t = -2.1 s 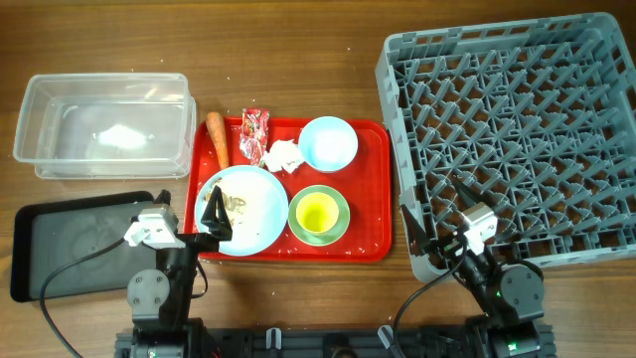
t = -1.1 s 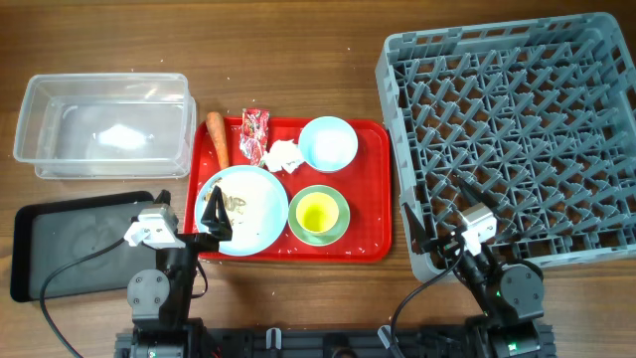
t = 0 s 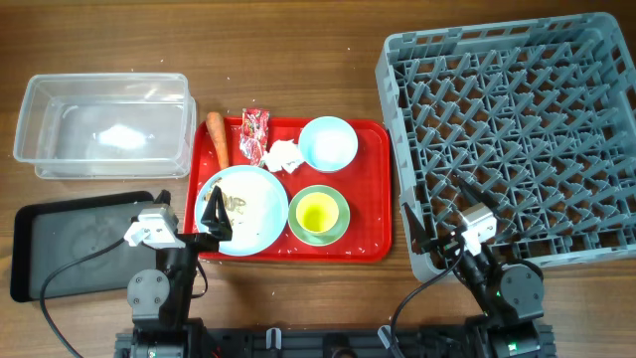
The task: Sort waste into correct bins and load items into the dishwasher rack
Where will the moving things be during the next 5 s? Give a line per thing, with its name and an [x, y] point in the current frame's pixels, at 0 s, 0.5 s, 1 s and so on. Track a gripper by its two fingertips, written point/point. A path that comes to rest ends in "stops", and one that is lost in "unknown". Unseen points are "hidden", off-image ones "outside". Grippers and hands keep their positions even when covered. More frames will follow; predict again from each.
robot's left gripper: [168, 191]/[216, 188] [168, 191]/[216, 188] [168, 191]/[216, 188] [168, 191]/[216, 188] [168, 191]/[216, 188] [168, 191]/[216, 188] [168, 191]/[216, 188] [181, 185]/[227, 189] [177, 178]/[225, 182] [227, 111]/[262, 118] [270, 194]/[291, 191]
robot's right gripper: [406, 203]/[455, 178] [406, 203]/[455, 178] [406, 203]/[455, 178] [406, 203]/[455, 178] [406, 203]/[455, 178] [406, 203]/[455, 178] [406, 203]/[455, 178] [406, 203]/[456, 176] [414, 186]/[466, 155] [373, 127]/[415, 108] [402, 135]/[449, 140]

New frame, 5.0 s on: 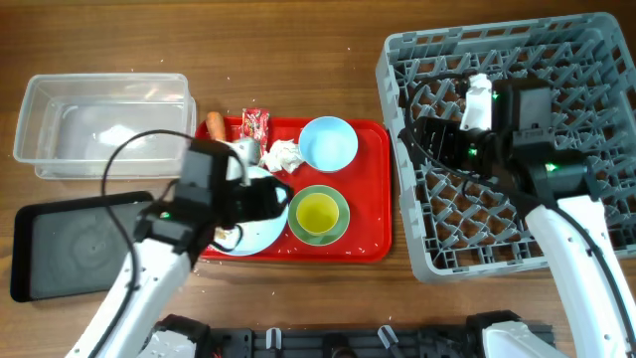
yellow cup: [317, 213] [318, 213] [309, 155] [302, 122] [307, 130] [397, 159] [452, 175] [446, 171] [440, 167] [438, 171] [436, 175]
robot's left gripper: [270, 194]/[291, 191] [288, 205]/[309, 206] [311, 173]/[311, 173] [289, 128]/[289, 128] [303, 139]/[303, 137] [261, 77]/[281, 66] [215, 118]/[272, 108] [245, 130]/[299, 125] [224, 125]/[277, 114] [114, 139]/[171, 109] [115, 141]/[172, 111]
robot's right gripper: [402, 135]/[449, 140] [399, 138]/[446, 145] [397, 141]/[443, 148] [350, 122]/[360, 102] [307, 151]/[310, 133] [435, 151]/[461, 158] [449, 174]/[478, 186] [442, 162]/[472, 172] [434, 159]/[466, 168] [428, 147]/[465, 157] [347, 147]/[372, 148]

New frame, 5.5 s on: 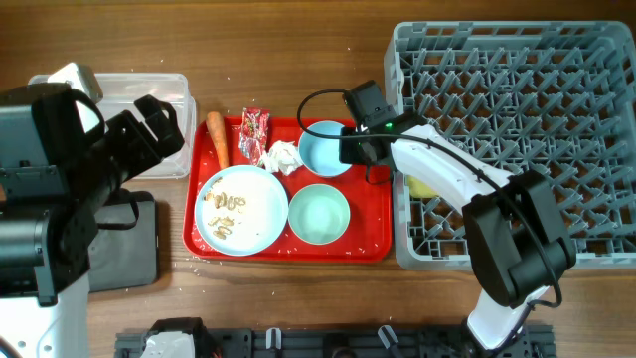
light blue bowl: [327, 148] [420, 115] [536, 82] [516, 92] [482, 102] [469, 107] stops
green bowl: [319, 215] [319, 215] [319, 215] [319, 215] [319, 215] [322, 215] [334, 217] hidden hidden hidden [568, 94]
robot's right gripper: [355, 149]/[355, 149] [425, 103]/[426, 104] [561, 81]/[561, 82] [531, 81]/[532, 81] [463, 79]/[490, 70] [339, 208]/[364, 198] [386, 178]/[387, 178] [597, 84]/[597, 85] [606, 86]/[607, 86] [596, 82]/[597, 82] [582, 94]/[585, 94]

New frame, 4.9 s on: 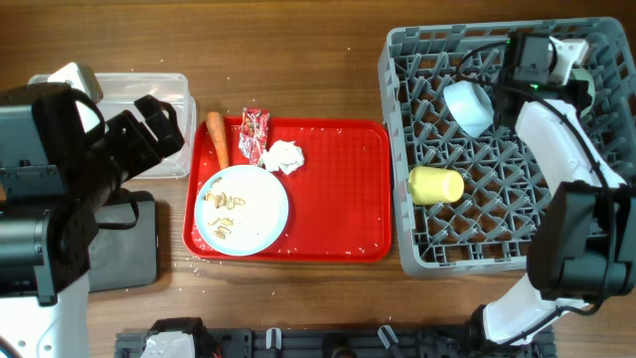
green bowl: [572, 92] [549, 101] [526, 110] stops
crumpled white napkin: [283, 156] [283, 156] [283, 156] [283, 156] [283, 156] [283, 156] [283, 156] [283, 156] [283, 156] [283, 158] [272, 124]
robot's left gripper: [115, 141]/[172, 111] [115, 141]/[172, 111] [115, 141]/[172, 111] [115, 141]/[172, 111] [115, 141]/[172, 111] [115, 141]/[172, 111] [115, 141]/[172, 111] [115, 141]/[172, 111] [163, 117]/[216, 93] [270, 142]/[298, 141] [267, 104]/[268, 104]
robot's right gripper: [590, 93]/[591, 93] [529, 108]/[566, 109] [466, 83]/[510, 85] [336, 148]/[379, 127] [366, 152]/[427, 126] [461, 157]/[532, 146] [433, 184]/[491, 172] [429, 188]/[484, 176] stops

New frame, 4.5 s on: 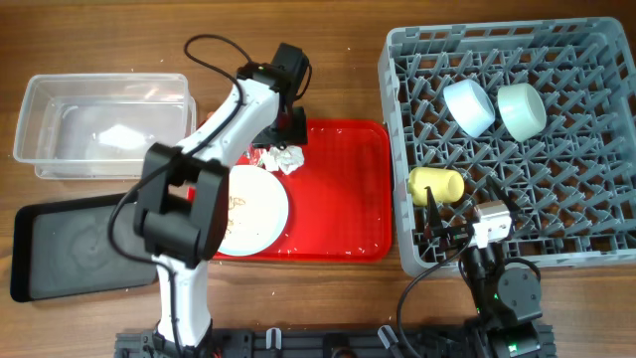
crumpled white napkin: [283, 158] [272, 124] [111, 111] [94, 121] [90, 123] [90, 123] [90, 123] [86, 123] hidden hidden [84, 123]
red snack wrapper: [254, 135] [254, 135] [254, 136] [254, 137] [250, 136] [213, 96] [157, 120] [131, 137] hidden hidden [130, 137]
carrot: hidden [218, 139] [218, 139] [218, 139] [218, 139] [218, 139] [218, 139] [218, 139] [185, 159] [145, 183] [126, 266]
robot's left gripper: [270, 142]/[298, 141] [267, 104]/[268, 104] [109, 94]/[151, 65] [240, 119]/[275, 116] [246, 132]/[267, 130] [240, 98]/[240, 98] [142, 110]/[170, 91] [205, 146]/[234, 137] [235, 125]/[241, 123] [140, 182]/[146, 176] [113, 266]/[127, 216]

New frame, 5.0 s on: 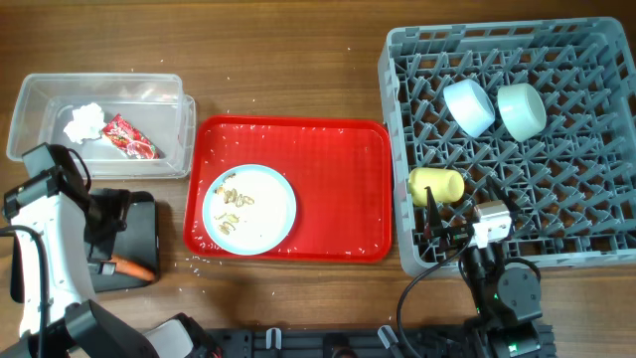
light blue plate: [249, 209] [249, 209] [250, 205] [251, 185] [192, 193] [123, 222] [93, 218] [68, 219] [163, 144] [355, 83] [398, 91]
rice and peanut food scraps: [240, 207] [240, 207] [240, 198] [240, 178] [178, 194] [117, 240] [92, 261] stops
robot's left gripper: [113, 266]/[127, 216] [246, 175]/[277, 169] [294, 203]/[304, 205] [291, 192]/[292, 192] [248, 174]/[248, 174] [161, 185]/[161, 185] [95, 182]/[95, 182] [56, 207]/[56, 207] [169, 136]/[169, 136] [390, 49]/[390, 49] [381, 88]/[397, 65]

